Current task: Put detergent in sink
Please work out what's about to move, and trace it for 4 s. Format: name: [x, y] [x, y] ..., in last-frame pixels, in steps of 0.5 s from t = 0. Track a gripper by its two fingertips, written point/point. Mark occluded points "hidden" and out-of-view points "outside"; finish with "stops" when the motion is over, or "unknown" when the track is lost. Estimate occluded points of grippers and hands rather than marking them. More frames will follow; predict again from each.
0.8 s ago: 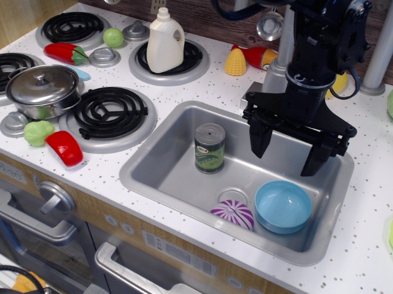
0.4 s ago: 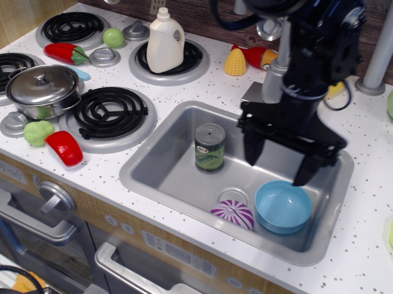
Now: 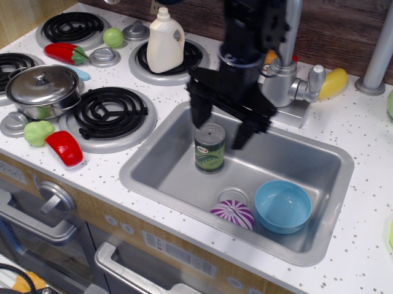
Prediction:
cream detergent bottle: [165, 44] [165, 44] [165, 44] [165, 44] [165, 44] [170, 46] [176, 66] [184, 114] [192, 162]
black robot gripper: [198, 128]/[236, 149] [153, 55]/[181, 80] [151, 18]/[161, 42] [148, 12]/[163, 36] [151, 27]/[168, 49] [158, 31]/[176, 49] [165, 54]/[185, 68] [171, 104]/[194, 116] [177, 155]/[203, 165]

